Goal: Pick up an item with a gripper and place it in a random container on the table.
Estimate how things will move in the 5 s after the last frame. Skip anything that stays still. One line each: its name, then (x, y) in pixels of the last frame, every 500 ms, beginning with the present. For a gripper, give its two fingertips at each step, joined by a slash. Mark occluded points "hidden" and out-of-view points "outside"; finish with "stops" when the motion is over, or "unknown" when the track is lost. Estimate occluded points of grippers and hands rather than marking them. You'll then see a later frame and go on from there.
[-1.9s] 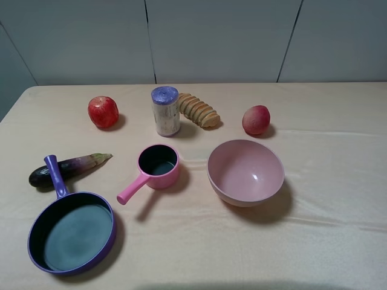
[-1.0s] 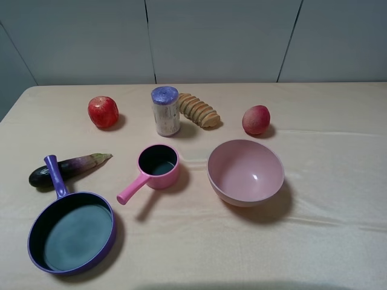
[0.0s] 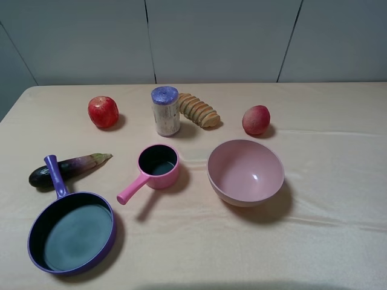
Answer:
black robot gripper: outside outside outside outside outside (126, 43)/(182, 50) (174, 58)/(227, 67) (208, 71)/(256, 82) (223, 82)/(265, 93) (232, 97)/(272, 110) (235, 107)/(272, 120)

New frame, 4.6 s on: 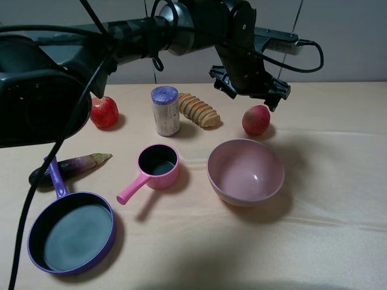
pink-red peach: (256, 120) (256, 120) (256, 120) (256, 120) (256, 120) (255, 120) (252, 119) (248, 107) (247, 86) (232, 82) (203, 77)
black robot gripper: (233, 99)/(273, 112) (236, 109)/(272, 121) (237, 117)/(272, 130) (237, 122)/(271, 135) (240, 124)/(270, 136) (242, 124)/(268, 134) (239, 123)/(265, 133) (236, 109)/(262, 119) (233, 87)/(263, 98) (216, 83)/(249, 96) (186, 76)/(224, 91)

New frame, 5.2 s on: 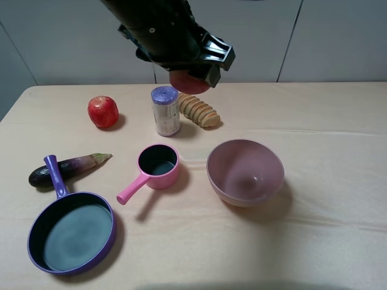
pink-red peach: (190, 72) (118, 61) (62, 110) (19, 135) (2, 164) (2, 182) (12, 195) (32, 202) (49, 211) (56, 211) (57, 218)
black robot gripper: (173, 71)/(213, 87) (103, 59)/(146, 77) (54, 99)/(87, 130) (13, 122)/(46, 153) (0, 152)/(28, 181) (0, 171)/(27, 200) (6, 185)/(35, 213) (26, 192)/(55, 218) (42, 201)/(69, 228) (48, 202)/(74, 229) (50, 209)/(76, 236)

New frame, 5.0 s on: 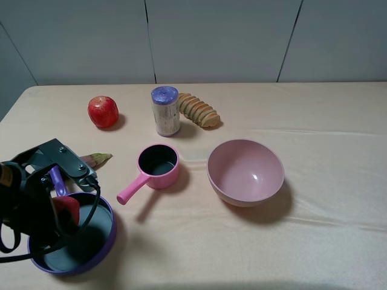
pink-red peach: (57, 218) (58, 218) (58, 218) (58, 225) (58, 233) stops
black robot gripper: (50, 209)/(76, 236) (51, 209)/(76, 236) (51, 209)/(76, 236) (47, 208)/(76, 238) (44, 206)/(76, 240) (39, 210)/(73, 244) (35, 217)/(69, 249) (25, 205)/(62, 236) outside outside outside

